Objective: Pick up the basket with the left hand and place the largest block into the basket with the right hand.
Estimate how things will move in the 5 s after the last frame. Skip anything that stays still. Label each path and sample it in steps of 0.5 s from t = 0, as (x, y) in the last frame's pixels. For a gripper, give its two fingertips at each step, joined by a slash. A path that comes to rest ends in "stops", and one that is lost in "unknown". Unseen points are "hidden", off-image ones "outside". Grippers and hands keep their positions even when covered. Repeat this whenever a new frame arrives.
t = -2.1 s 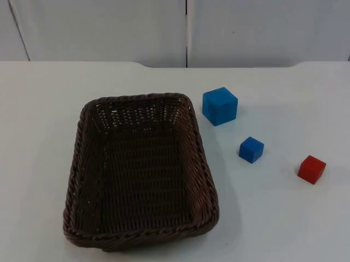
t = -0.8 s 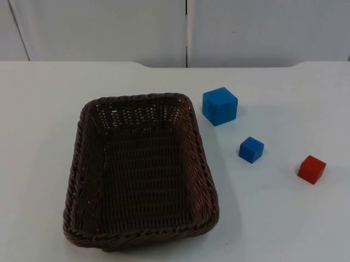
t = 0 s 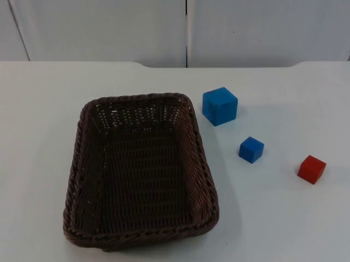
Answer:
dark brown wicker basket: (141, 171) (141, 171) (141, 171) (141, 171) (141, 171) (141, 171) (141, 171) (141, 171) (138, 172) (138, 155) (135, 146)
robot's left gripper: outside outside outside outside/(19, 91) (11, 145)/(68, 127) (67, 159)/(119, 141) (69, 181)/(119, 164) (69, 192)/(118, 176) (89, 188)/(102, 184) (94, 171)/(101, 168) (92, 144)/(99, 141)

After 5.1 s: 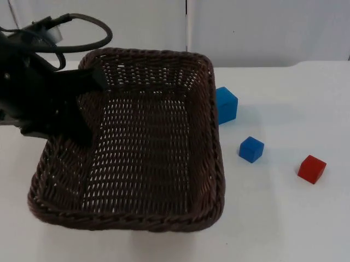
dark brown wicker basket: (134, 145) (130, 162) (120, 177) (120, 177) (120, 177) (119, 176) (119, 176) (119, 174) (119, 173) stops
robot's left gripper: (91, 146)/(99, 143) (90, 156)/(98, 154) (81, 173)/(89, 171) (81, 172)/(89, 170) (81, 172)/(89, 170) (81, 172)/(89, 170) (81, 172)/(89, 170) (81, 170)/(89, 168) stops
robot's right gripper: outside outside outside outside outside outside outside outside outside (263, 13)/(309, 10) (228, 47)/(270, 41)

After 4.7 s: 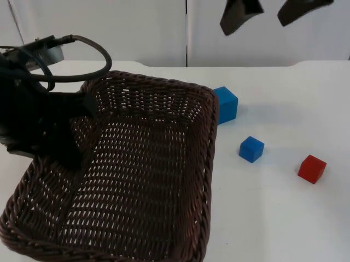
large blue cube: (220, 106) (220, 106) (220, 106) (220, 106) (220, 106) (224, 82) (229, 53) (246, 31) (264, 9) (287, 0) (299, 6)
robot's right gripper: (236, 22)/(281, 18) (221, 68)/(261, 61) (203, 85)/(241, 78) (198, 92)/(234, 82) (198, 107)/(233, 98) (205, 102)/(224, 97) (212, 47)/(233, 43) (232, 5)/(256, 0) outside outside outside

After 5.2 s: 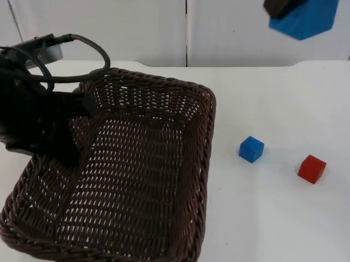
dark brown wicker basket: (116, 170) (116, 170) (116, 170) (117, 170) (118, 168) (119, 167) (121, 166) (123, 165) (129, 157) (139, 153) (161, 172)
large blue cube: (304, 9) (263, 17) (221, 26) (185, 40) (169, 79) (158, 112) (159, 116) (161, 120) (164, 113) (170, 110) (182, 136)
robot's left gripper: (78, 166)/(86, 165) (78, 167)/(86, 165) (78, 167)/(86, 165) (78, 166)/(86, 164) (80, 165)/(87, 163) (81, 164)/(88, 162) (82, 163)/(89, 161) (85, 162)/(92, 159) (85, 159)/(92, 157) (101, 152)/(108, 150) (123, 176)/(129, 174)
robot's right gripper: (281, 0)/outside (208, 15)/(236, 4) outside (157, 26)/(187, 16) (142, 77)/(169, 68) (132, 114)/(157, 103) (126, 119)/(165, 102) (147, 43)/(193, 27) outside outside outside

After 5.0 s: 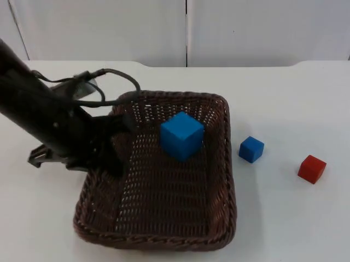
dark brown wicker basket: (161, 172) (168, 157) stops
large blue cube: (182, 136) (188, 127) stops
robot's left gripper: (123, 176)/(129, 174) (131, 161)/(141, 158) (101, 170)/(139, 163) (93, 137)/(135, 132) (69, 113)/(116, 107) (16, 52)/(74, 49) outside outside outside outside outside

